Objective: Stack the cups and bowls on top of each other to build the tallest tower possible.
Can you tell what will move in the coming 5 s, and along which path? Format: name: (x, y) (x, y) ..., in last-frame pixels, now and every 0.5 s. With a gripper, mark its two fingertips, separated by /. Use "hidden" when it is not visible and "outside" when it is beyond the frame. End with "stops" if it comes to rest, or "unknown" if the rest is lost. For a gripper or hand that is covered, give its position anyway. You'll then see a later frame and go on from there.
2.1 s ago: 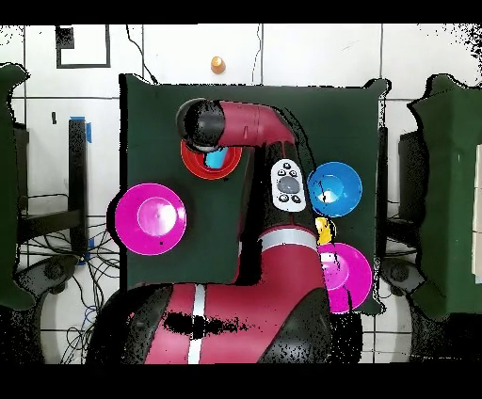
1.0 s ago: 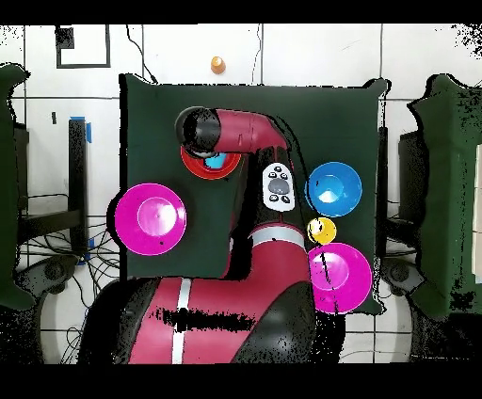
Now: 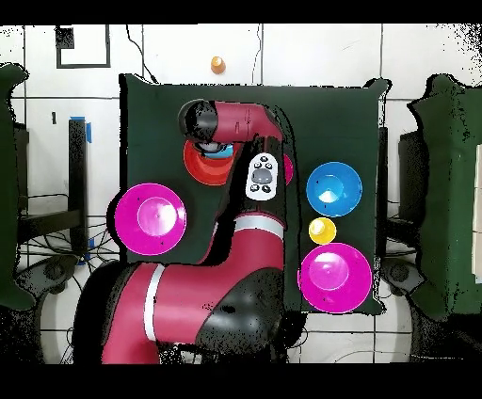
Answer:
large red-orange bowl: (213, 156) (224, 151) (226, 150) (226, 148) (226, 147) (226, 145) hidden hidden hidden (238, 126) (238, 126)
small red bowl: (214, 155) (224, 151) (226, 150) (225, 149) (225, 148) (225, 146) hidden hidden hidden hidden hidden
gripper: (222, 131)/(229, 133) (232, 123)/(232, 123) (238, 125)/(238, 125) (243, 164)/(243, 164) (239, 174)/(239, 174) (236, 160)/(246, 161) (239, 141)/(252, 143) (243, 144)/(256, 146) (243, 139)/(257, 142) (237, 122)/(251, 126) (236, 122)/(249, 128)

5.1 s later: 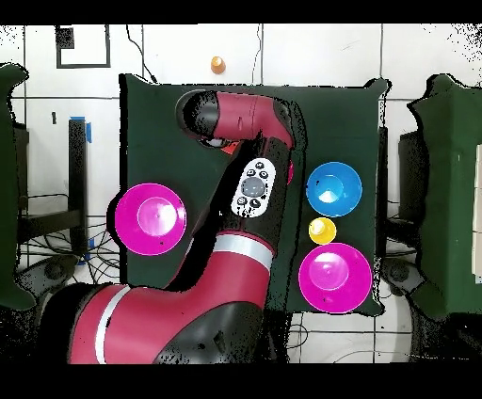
large red-orange bowl: (238, 126) (238, 126) (238, 124) (239, 124) (240, 124) (240, 124) (240, 124) (240, 122) (240, 117) (240, 111) (240, 111)
gripper: (236, 122)/(249, 128) (235, 114)/(248, 120) (241, 104)/(254, 111) (236, 105)/(249, 112) (235, 123)/(248, 130) (239, 131)/(252, 137) (243, 132)/(256, 138) (245, 130)/(258, 136) (243, 127)/(255, 134) (239, 121)/(251, 128) (234, 119)/(245, 125)

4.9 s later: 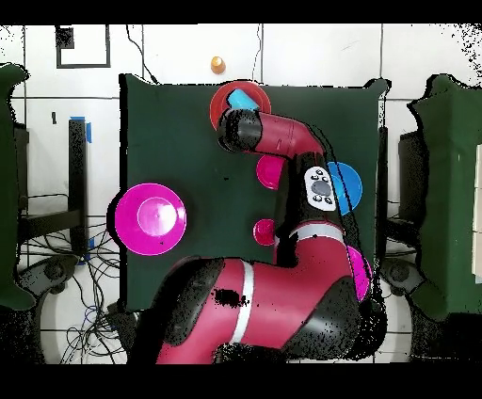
large red-orange bowl: (240, 111) (240, 111) (224, 109) (215, 112) (212, 111) stops
small red bowl: (240, 110) (240, 110) (215, 111) (201, 111) (194, 115) (192, 140) (189, 151) (188, 163) (197, 176) (208, 177) hidden
light blue cup: (242, 103) (241, 102) (212, 111) (197, 110) (193, 114) (193, 141) (191, 152) (192, 163) (201, 176) (210, 177) hidden
gripper: (234, 119)/(246, 126) (233, 119)/(246, 124) (232, 115)/(232, 115) (220, 109)/(220, 109) (214, 119)/(214, 119) (213, 144)/(213, 144) (207, 155)/(207, 155) (207, 168)/(207, 168) (217, 184)/(217, 184) (238, 165)/(238, 165) (237, 131)/(237, 131)

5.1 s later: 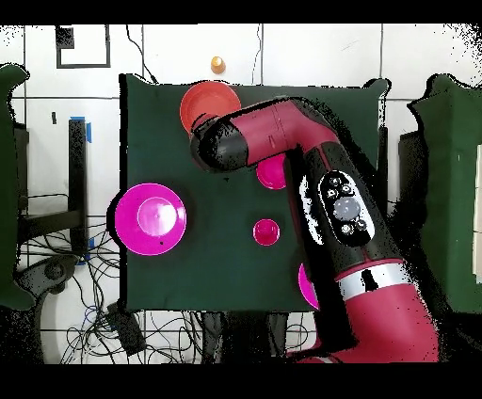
gripper: (236, 130)/(236, 130) (234, 153)/(234, 153) (235, 175)/(245, 175) (231, 180)/(248, 179) (234, 170)/(250, 170) (241, 140)/(258, 141) (241, 118)/(258, 119) (237, 113)/(253, 115) (229, 121)/(244, 122) (223, 119)/(238, 121) (225, 118)/(230, 119)

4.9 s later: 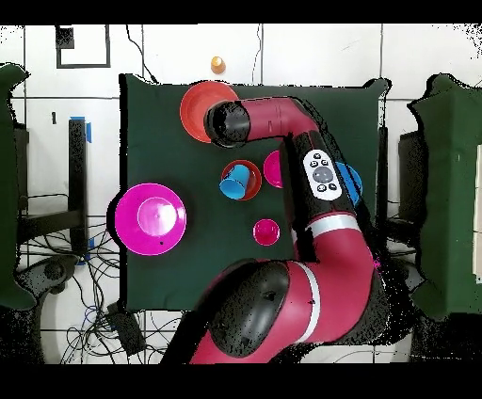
large red-orange bowl: (210, 112) (210, 112) (212, 113) (219, 114) stops
gripper: (223, 118)/(232, 119) (228, 119)/(228, 119) (220, 118)/(234, 119) (230, 121)/(244, 122) (245, 113)/(260, 114) (253, 113)/(267, 115) (255, 127)/(269, 130) (248, 135)/(261, 138) (247, 132)/(261, 135) (239, 134)/(253, 137) (232, 138)/(245, 141)

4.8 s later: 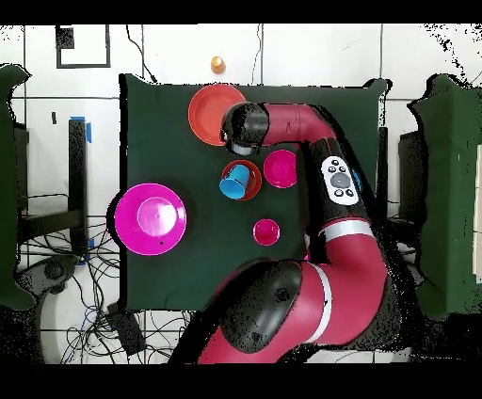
large red-orange bowl: (218, 114) (220, 114) (220, 110) (218, 106) (222, 119) (220, 134) (208, 140) (199, 148) (201, 164) (221, 184) (246, 196)
gripper: (232, 138)/(245, 141) (235, 127)/(248, 130) (241, 113)/(245, 114) (241, 119)/(244, 120) (246, 136)/(246, 136) (244, 144)/(244, 144) (232, 147)/(232, 147) (226, 156)/(226, 156) (232, 172)/(232, 172) (257, 182)/(257, 182) (274, 182)/(274, 182)

